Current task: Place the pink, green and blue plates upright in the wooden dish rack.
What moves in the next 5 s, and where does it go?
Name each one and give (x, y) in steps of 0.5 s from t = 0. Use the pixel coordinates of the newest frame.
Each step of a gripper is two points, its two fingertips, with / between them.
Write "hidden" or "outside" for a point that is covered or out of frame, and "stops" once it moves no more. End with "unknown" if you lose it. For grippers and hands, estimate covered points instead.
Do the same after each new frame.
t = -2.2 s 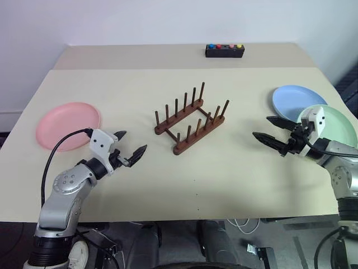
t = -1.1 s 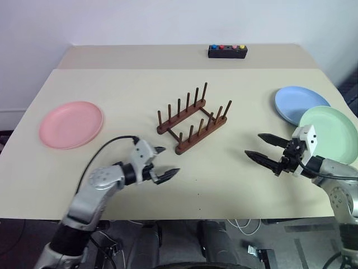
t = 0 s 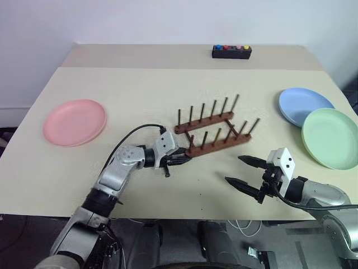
wooden dish rack: (214, 129) (224, 128) (224, 127) (223, 127) (224, 124) (223, 121) stops
pink plate: (73, 123) (73, 123) (73, 123) (73, 123) (73, 123) (73, 123) (73, 123) (73, 123) (75, 122) (91, 95) (135, 56)
left gripper: (190, 150)/(192, 157) (194, 146)/(197, 154) (195, 146)/(198, 153) (198, 151)/(199, 154) (185, 142)/(190, 144) (150, 126)/(161, 131) (105, 118)/(120, 124) (38, 137)/(46, 135) (45, 140)/(51, 135) (56, 102)/(60, 99) (93, 49)/(97, 48)
right gripper: (238, 157)/(225, 178) (242, 161)/(228, 181) (246, 160)/(235, 175) (250, 155)/(246, 161) (246, 149)/(245, 152) (233, 152)/(232, 154) (221, 152)/(220, 155) (214, 145)/(212, 148) (215, 139)/(213, 141) (216, 115)/(213, 120) (195, 102)/(195, 94)

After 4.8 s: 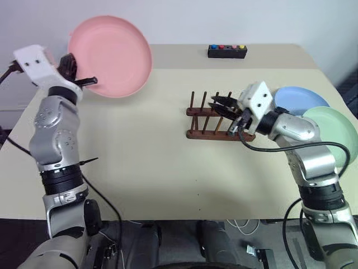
pink plate: (110, 57) (172, 56) (182, 55) (185, 58) (217, 42) (256, 37) (260, 58) (265, 80) (265, 98) (265, 102) (263, 101)
left gripper: (68, 54)/(72, 53) (131, 40)/(135, 39) (141, 38)/(146, 37) (139, 24)/(162, 22) (130, 38)/(161, 41) (159, 94)/(181, 113) (169, 114)/(187, 135) (179, 134)/(194, 157) stops
right gripper: (211, 97)/(208, 103) (171, 110)/(176, 81) (176, 104)/(176, 92) (178, 101)/(177, 97) (211, 80)/(206, 78) (256, 58)/(245, 61) (266, 69)/(257, 69) (275, 79)/(268, 78) (276, 77)/(270, 76) (315, 48)/(309, 45) (328, 109)/(304, 117)

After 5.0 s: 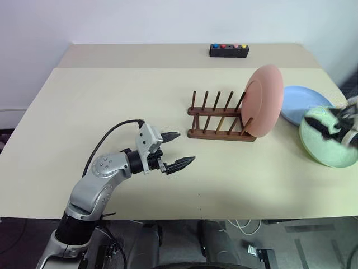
green plate: (331, 137) (331, 137) (328, 133) (351, 2) (238, 27) (238, 54) (238, 77) (237, 96) (238, 94) (237, 99) (232, 99)
right gripper: (328, 109)/(304, 117) (311, 131)/(290, 143) (307, 135)/(301, 140) (343, 10)/(336, 11) (264, 35)/(248, 38) (256, 52)/(245, 53) (248, 69)/(241, 68) (246, 65)/(239, 64) (252, 63)/(244, 63) (260, 55)/(248, 61) (337, 90)/(314, 93)

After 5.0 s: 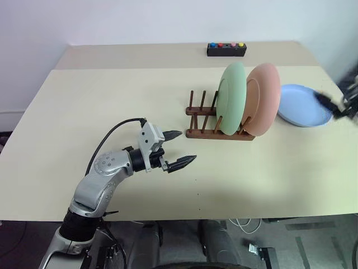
pink plate: (260, 100) (258, 99) (258, 99) (258, 99) (261, 100) (263, 101) (263, 101) (264, 101) (272, 102) (278, 104) (278, 103)
green plate: (232, 99) (229, 98) (229, 98) (229, 98) (233, 99) (235, 99) (236, 99) (242, 100) (249, 103) stops
blue plate: (304, 105) (302, 104) (310, 62) (318, 19) (251, 21) (201, 69) (205, 78) (205, 94) (206, 98) stops
left gripper: (182, 132)/(197, 156) (183, 133)/(197, 156) (183, 134)/(197, 157) (184, 136)/(198, 159) (179, 136)/(193, 159) (168, 137)/(183, 158) (166, 136)/(181, 156) (164, 133)/(179, 154) (164, 132)/(180, 152) (168, 131)/(183, 152) (177, 133)/(190, 156)
right gripper: (337, 90)/(314, 93) (291, 117)/(276, 128) (291, 68)/(280, 75) (292, 19)/(284, 21) (237, 21)/(230, 24) (208, 69)/(200, 69) (211, 75)/(204, 74) (210, 73)/(203, 72) (223, 62)/(212, 65) (254, 59)/(242, 68) (280, 104)/(277, 107)

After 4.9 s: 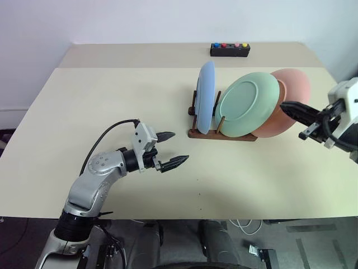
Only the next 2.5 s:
pink plate: (278, 103) (278, 103) (279, 104) (279, 104) (278, 104) (266, 102)
green plate: (247, 104) (246, 104) (241, 101) (236, 99) stops
left gripper: (176, 133)/(189, 156) (180, 134)/(194, 157) (181, 134)/(194, 157) (182, 134)/(195, 157) (185, 134)/(198, 158) (185, 135)/(198, 158)
right gripper: (282, 102)/(280, 105) (268, 112)/(266, 116) (289, 91)/(286, 94) (309, 69)/(306, 73) (310, 90)/(308, 94) (289, 93)/(287, 97)

